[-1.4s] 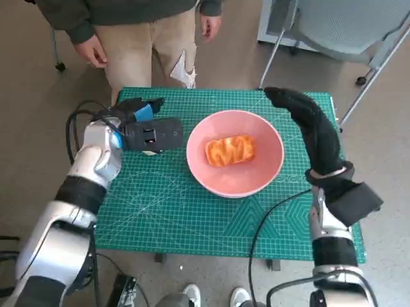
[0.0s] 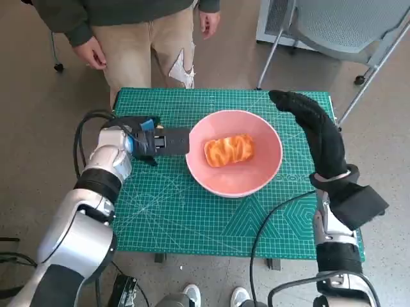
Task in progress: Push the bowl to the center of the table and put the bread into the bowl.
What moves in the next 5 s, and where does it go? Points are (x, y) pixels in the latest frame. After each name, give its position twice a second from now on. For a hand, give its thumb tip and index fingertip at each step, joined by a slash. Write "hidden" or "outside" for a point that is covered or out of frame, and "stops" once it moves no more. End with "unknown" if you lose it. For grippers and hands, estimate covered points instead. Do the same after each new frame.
pale oval bread roll: (154, 139) (154, 139) (154, 139) (154, 139) (153, 143) (152, 145) (151, 143) (152, 122) (158, 98) (164, 98) (199, 113)
left robot hand: (156, 164)/(160, 120) (153, 167)/(157, 122) (154, 168)/(158, 122) (156, 159)/(160, 116) (157, 154)/(163, 125) (157, 154)/(162, 129) (156, 152)/(161, 127) (156, 134)/(162, 107) (160, 111)/(168, 83) (165, 112)/(174, 86) (196, 127)/(210, 105)

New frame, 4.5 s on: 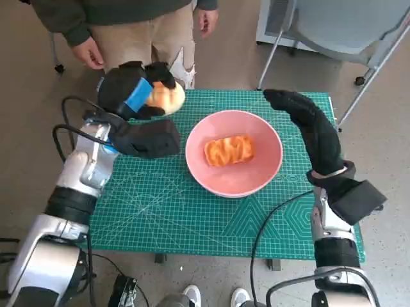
pale oval bread roll: (164, 98) (199, 113) (216, 131) (214, 153) (231, 169) (242, 175) stops
left robot hand: (165, 112)/(174, 86) (196, 127)/(210, 105) (217, 137)/(233, 120) (224, 139)/(239, 127) (224, 147)/(247, 123) (213, 141)/(231, 91) (196, 127)/(199, 58) (186, 125)/(186, 54) (182, 127)/(187, 60) (179, 129)/(187, 61) (177, 130)/(187, 62)
right robot hand: (292, 119)/(263, 93) (292, 119)/(263, 92) (293, 118)/(264, 91) (294, 118)/(266, 91) (295, 118)/(267, 92) (295, 117)/(268, 91) (295, 111)/(267, 83) (290, 106)/(260, 77) (287, 105)/(255, 75) stops
human hand on the left: (102, 62)/(100, 68) (101, 63)/(99, 69) (100, 62)/(98, 69) (101, 61)/(99, 68) (100, 62)/(99, 68) (101, 61)/(99, 68) (103, 61)/(101, 67) (103, 62)/(101, 68) (73, 66)/(71, 73) (25, 72)/(22, 81) outside
human hand on the right: (201, 29)/(204, 37) (200, 30)/(202, 37) (200, 30)/(203, 37) (201, 29)/(203, 38) (200, 30)/(203, 38) (201, 31)/(204, 38) (203, 31)/(206, 38) (202, 31)/(205, 38) (194, 37)/(197, 44) (182, 45)/(185, 53) (160, 58)/(166, 62)

